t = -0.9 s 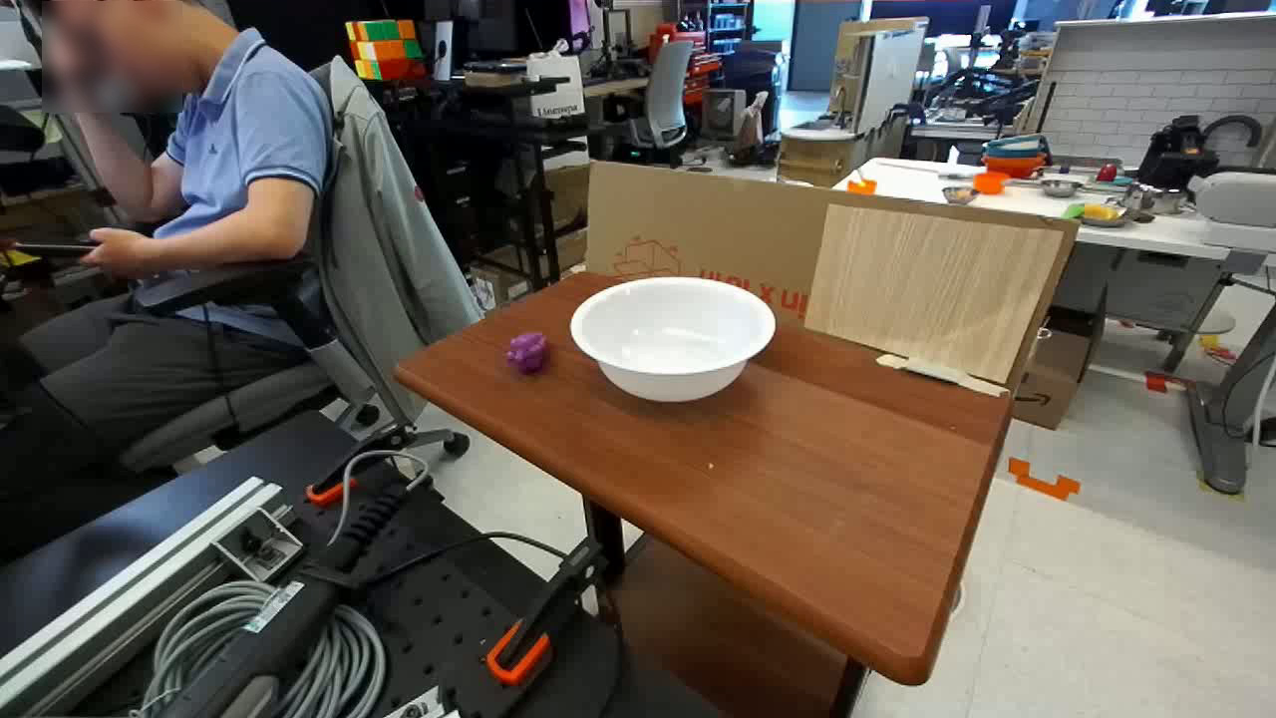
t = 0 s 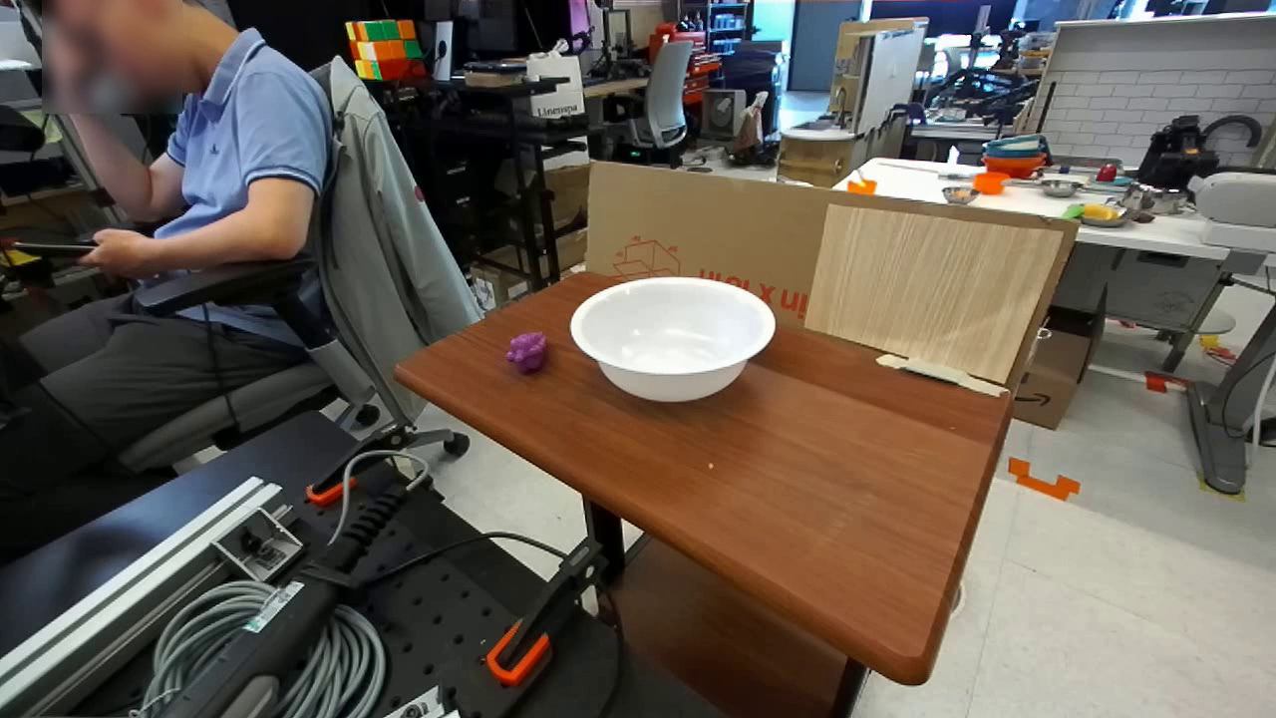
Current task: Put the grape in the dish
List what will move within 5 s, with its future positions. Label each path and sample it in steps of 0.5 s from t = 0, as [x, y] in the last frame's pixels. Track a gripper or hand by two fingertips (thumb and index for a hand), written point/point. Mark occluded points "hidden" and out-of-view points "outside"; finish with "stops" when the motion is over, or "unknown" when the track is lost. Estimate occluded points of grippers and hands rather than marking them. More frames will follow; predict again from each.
human hand on the left: [80, 60]/[58, 34] [80, 60]/[58, 34] [80, 60]/[58, 34] [80, 60]/[58, 34] [82, 61]/[61, 36] [91, 65]/[75, 42] stops
gripper: outside outside outside outside [469, 86]/[371, 75] [508, 179]/[422, 166] [526, 239]/[447, 230] [536, 286]/[459, 279] [557, 251]/[486, 250] [540, 284]/[470, 292] [554, 336]/[485, 347]

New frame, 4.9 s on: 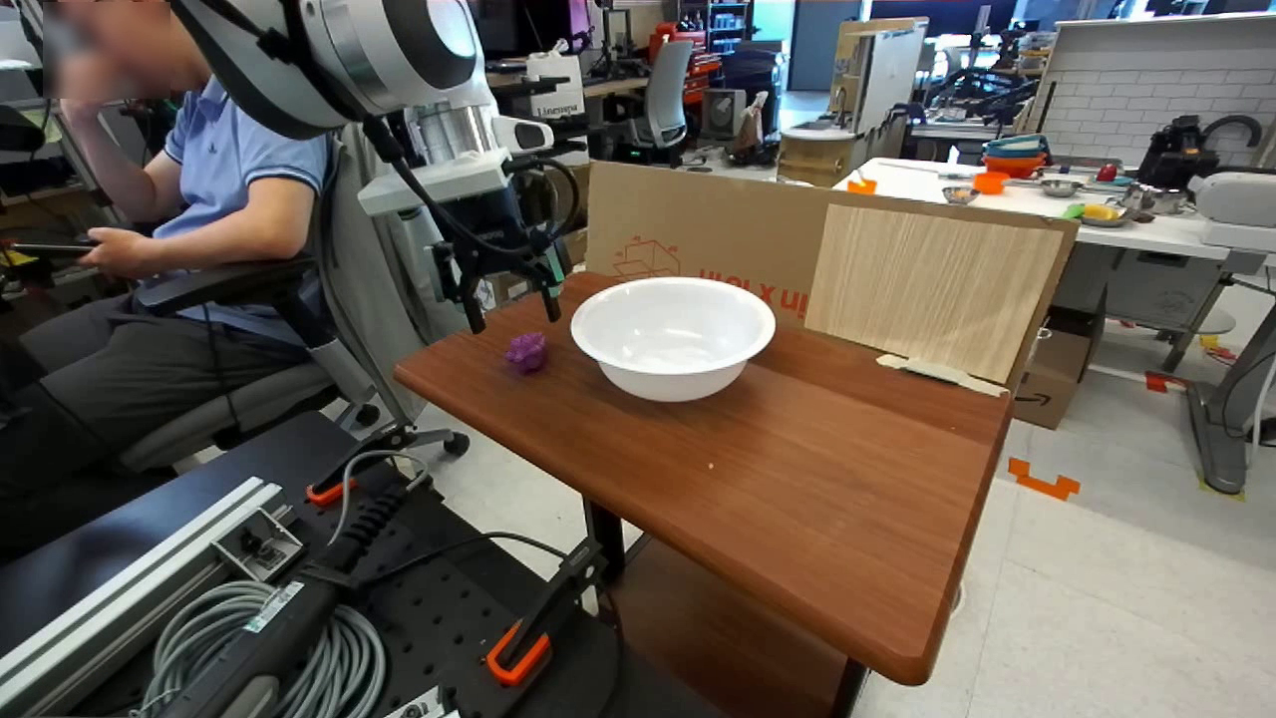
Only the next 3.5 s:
purple toy grape bunch: [526, 353] [526, 353] [521, 353] [505, 309] [560, 248] [640, 224] [640, 256] [640, 287]
human hand on the left: [96, 64]/[88, 44] [68, 60]/[58, 44] [69, 59]/[53, 40] [106, 67]/[90, 44] [131, 74]/[120, 50] stops
gripper: [551, 320]/[482, 331] [553, 352]/[487, 364] [545, 352]/[504, 360] [530, 333]/[502, 339] [570, 218]/[539, 226] [690, 246]/[656, 248] [673, 291]/[643, 288] [669, 305]/[642, 300]

